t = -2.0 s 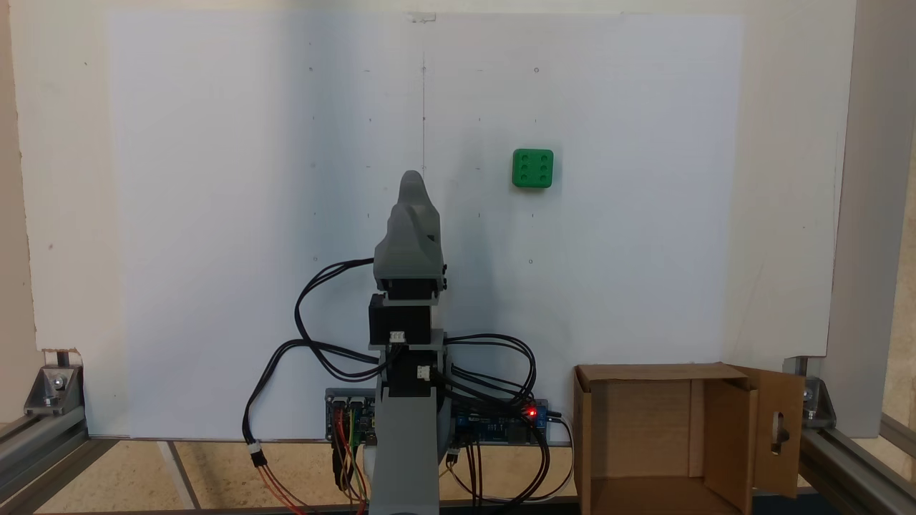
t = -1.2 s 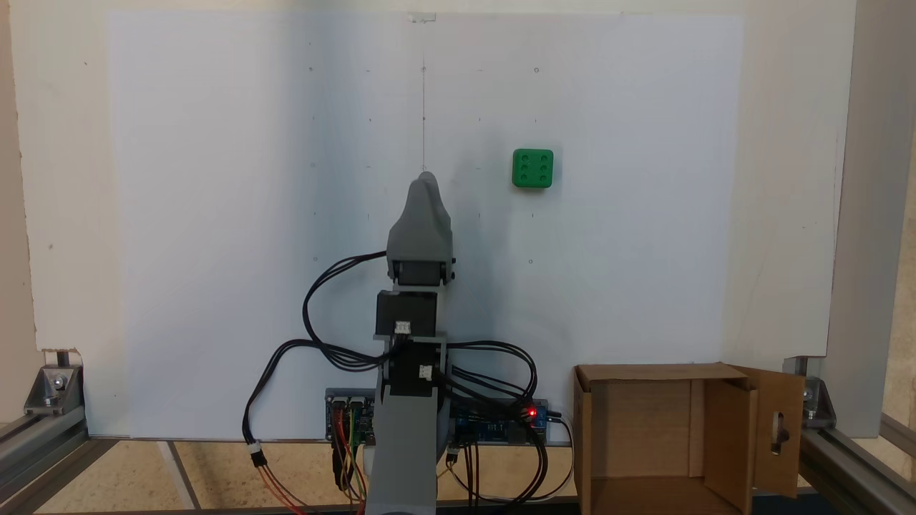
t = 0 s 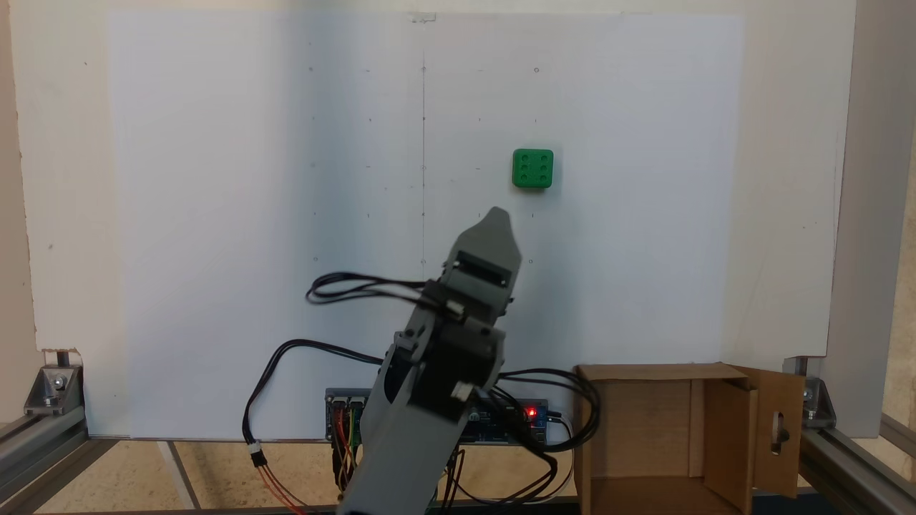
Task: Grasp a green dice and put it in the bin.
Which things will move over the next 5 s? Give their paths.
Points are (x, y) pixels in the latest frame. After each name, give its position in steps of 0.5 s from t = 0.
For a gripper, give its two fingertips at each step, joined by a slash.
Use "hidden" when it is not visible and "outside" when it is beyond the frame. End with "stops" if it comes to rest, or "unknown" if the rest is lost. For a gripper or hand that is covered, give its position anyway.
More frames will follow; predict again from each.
gripper: (503, 192)/(477, 247) (514, 158)/(501, 221) (539, 124)/(528, 188) (529, 121)/(525, 184) (532, 115)/(528, 176) (544, 118)/(538, 178) (537, 126)/(531, 183) (536, 123)/(530, 180) (537, 115)/(532, 173) stops

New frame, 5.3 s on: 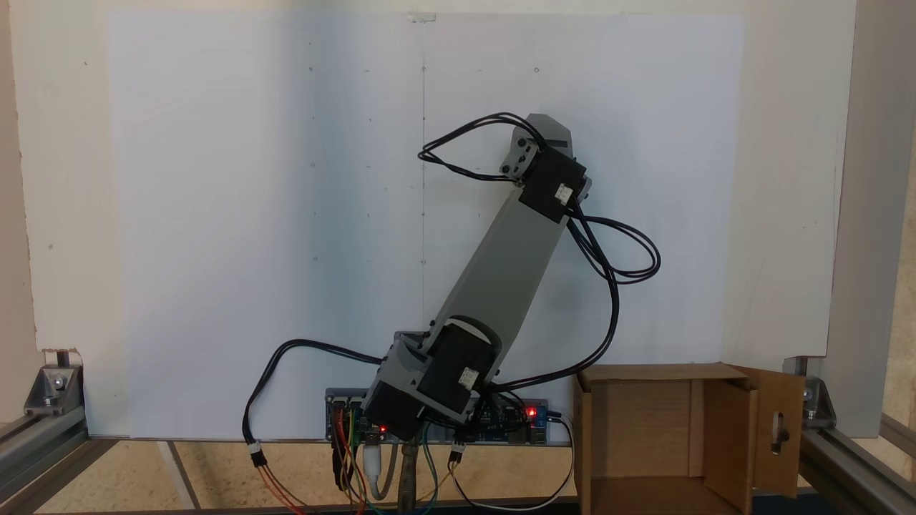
green dice: hidden hidden hidden hidden hidden hidden (658, 352) (665, 402) (668, 425) (668, 450) (668, 465)
gripper: (536, 109)/(531, 164) (535, 116)/(530, 170) (537, 116)/(532, 167) (535, 124)/(532, 165) (537, 131)/(535, 159) (559, 189)/(541, 215) (717, 347)/(680, 350) (731, 447)/(697, 442) (726, 431)/(684, 430) (846, 410)/(765, 398) (608, 116)/(565, 161)

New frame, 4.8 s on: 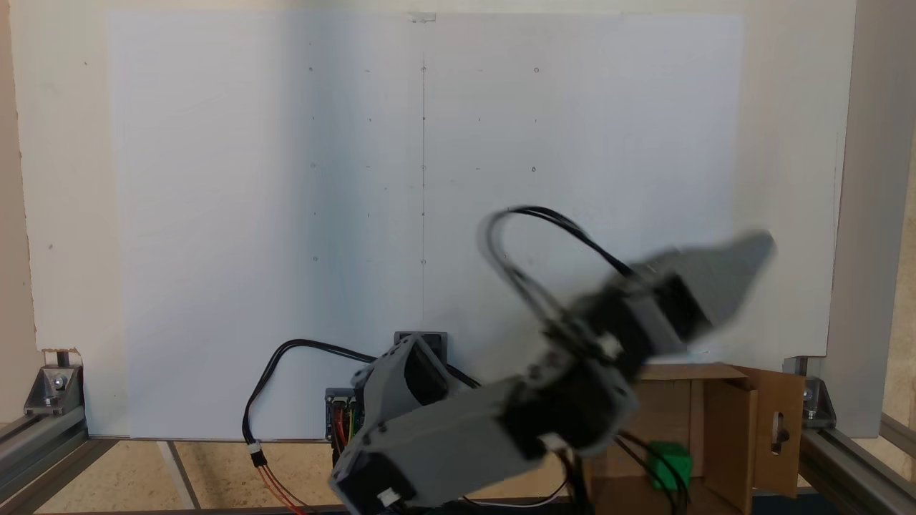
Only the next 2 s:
gripper: (786, 220)/(709, 237) (395, 95)/(399, 149) (403, 136)/(407, 172) (414, 160)/(415, 178) (408, 204)/(410, 188)

